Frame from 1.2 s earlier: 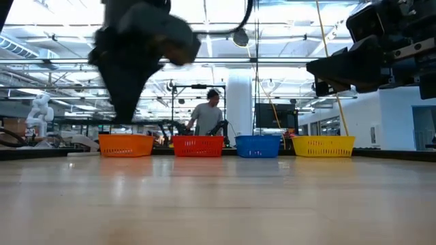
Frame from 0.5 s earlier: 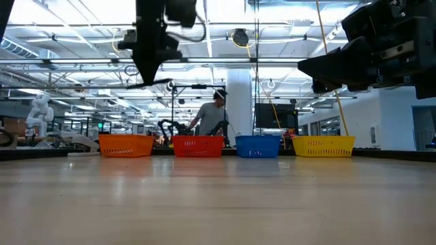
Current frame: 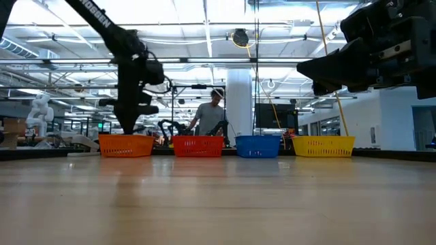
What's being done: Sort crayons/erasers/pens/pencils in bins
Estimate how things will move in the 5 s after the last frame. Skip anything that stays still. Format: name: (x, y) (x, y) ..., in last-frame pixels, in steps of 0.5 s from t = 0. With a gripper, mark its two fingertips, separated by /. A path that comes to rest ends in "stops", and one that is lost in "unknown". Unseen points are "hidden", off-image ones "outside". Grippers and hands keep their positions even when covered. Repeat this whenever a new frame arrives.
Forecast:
robot's left gripper: (127, 133)/(128, 134) (126, 139)/(127, 139) (122, 143)/(127, 144) (130, 111)/(134, 112) (161, 75)/(162, 75) (171, 60)/(171, 59) (169, 62)/(169, 62) (159, 66)/(159, 66) (131, 71)/(131, 71) (121, 78)/(121, 78) (114, 69)/(114, 68)
robot's right gripper: (300, 68)/(300, 68) (294, 74)/(294, 74) (293, 80)/(293, 80) (295, 87)/(295, 87) (285, 82)/(285, 82) (295, 93)/(295, 93) (314, 82)/(314, 82) (331, 64)/(331, 64) (330, 77)/(330, 77) stops

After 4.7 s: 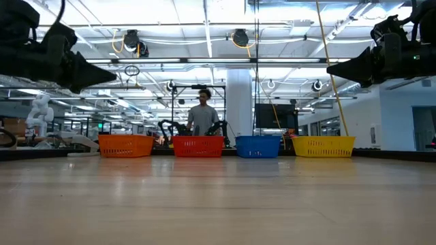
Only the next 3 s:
robot's left gripper: (116, 79)/(116, 79) (115, 73)/(115, 73) (115, 71)/(115, 70) stops

